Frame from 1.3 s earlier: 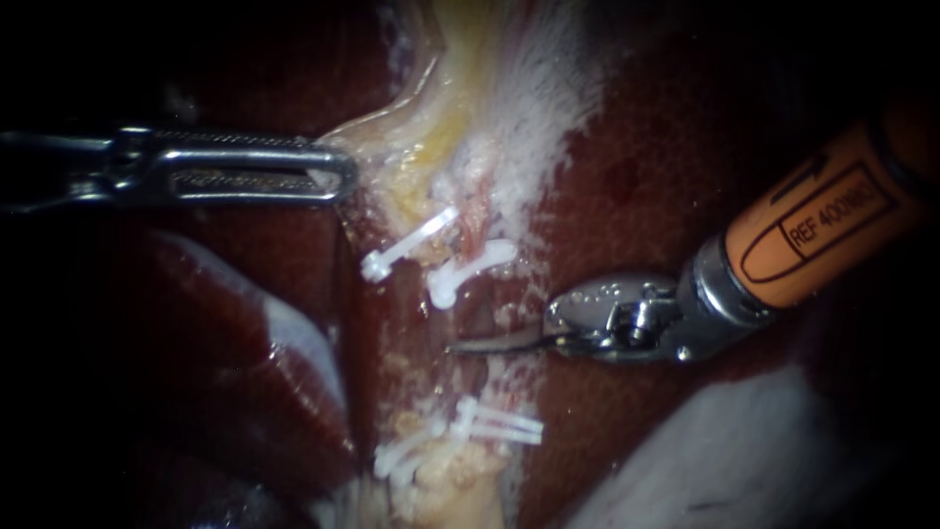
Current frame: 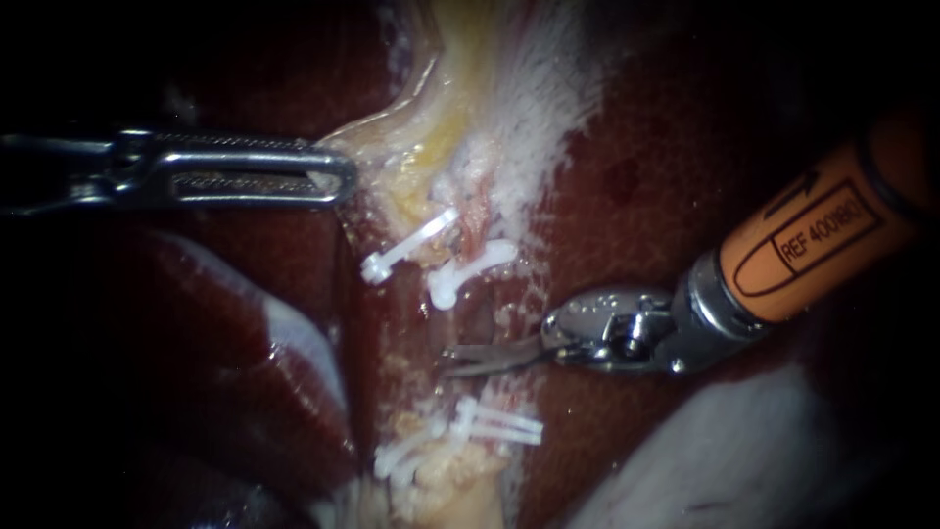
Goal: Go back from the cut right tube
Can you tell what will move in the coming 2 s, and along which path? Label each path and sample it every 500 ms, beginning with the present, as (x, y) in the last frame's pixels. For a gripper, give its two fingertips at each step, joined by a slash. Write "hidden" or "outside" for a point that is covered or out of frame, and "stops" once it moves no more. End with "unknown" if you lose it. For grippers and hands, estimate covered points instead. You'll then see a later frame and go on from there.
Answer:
left gripper (forceps): (354, 170)/(351, 188) (351, 172)/(348, 190) (345, 171)/(342, 188) (338, 167)/(335, 185) (360, 190)/(356, 206)
right gripper (scissors): (442, 354)/(439, 373) (473, 342)/(474, 378) (538, 308)/(553, 373) (575, 282)/(599, 359) (585, 273)/(612, 352)

